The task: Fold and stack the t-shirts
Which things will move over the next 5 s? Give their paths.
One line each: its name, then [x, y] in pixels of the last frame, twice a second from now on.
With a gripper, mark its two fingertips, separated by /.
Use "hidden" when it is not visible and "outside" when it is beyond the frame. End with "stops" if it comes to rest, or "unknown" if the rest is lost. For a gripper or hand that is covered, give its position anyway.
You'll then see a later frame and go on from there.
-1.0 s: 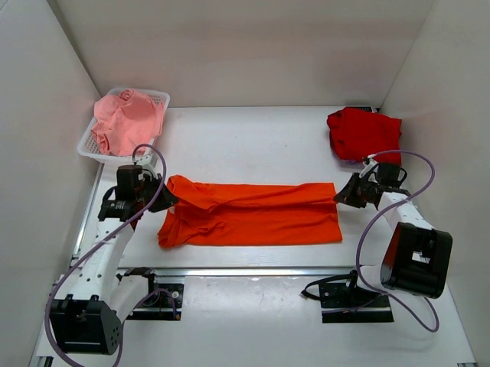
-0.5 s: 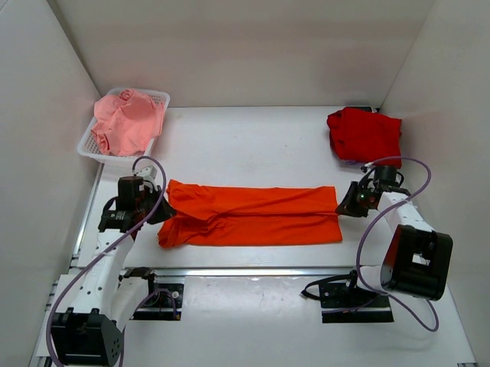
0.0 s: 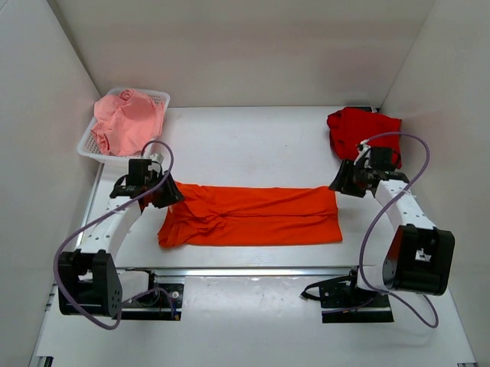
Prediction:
orange t-shirt: [250, 216] [250, 214] [255, 190] [250, 187] [250, 189] [250, 189] [250, 190] [251, 199] [253, 179] [253, 175] [254, 174]
robot's left gripper: [178, 200]/[184, 198] [191, 232]/[195, 230] [219, 162]/[221, 161] [241, 144]/[244, 143] [218, 119]/[223, 115] [208, 227]/[217, 225] [216, 252]/[223, 250] [217, 261]/[217, 261] [225, 192]/[225, 192] [214, 183]/[222, 175] [224, 219]/[234, 212]
robot's right gripper: [330, 188]/[341, 191] [316, 197]/[322, 199] [298, 215]/[304, 217] [249, 234]/[256, 236] [269, 238]/[278, 240] [281, 238]/[290, 241] [268, 252]/[271, 253] [270, 270]/[272, 270] [274, 202]/[276, 203] [278, 190]/[294, 197] [272, 217]/[282, 223]

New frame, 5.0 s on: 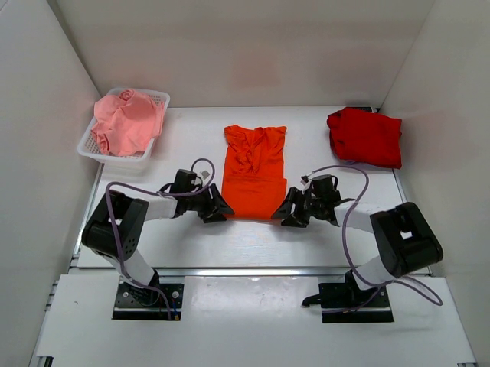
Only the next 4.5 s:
orange t-shirt: [254, 174] [250, 189] [248, 193] [244, 167] [243, 166] [248, 160] [330, 129] [357, 127] [372, 125] [372, 125]
robot's left gripper: [225, 218]/[233, 212] [219, 236]/[219, 236] [217, 227]/[217, 227] [217, 136]/[223, 129] [208, 173]/[213, 165] [198, 171]/[202, 163] [204, 177]/[208, 169] [205, 180]/[209, 173] [203, 182]/[213, 169] [199, 186]/[214, 179]
robot's right gripper: [272, 217]/[282, 223] [271, 240]/[273, 241] [276, 231]/[277, 232] [280, 147]/[292, 154] [258, 163]/[271, 173] [259, 159]/[262, 159] [354, 109]/[357, 109] [387, 124]/[390, 125] [381, 122]/[410, 123] [364, 127]/[400, 133]

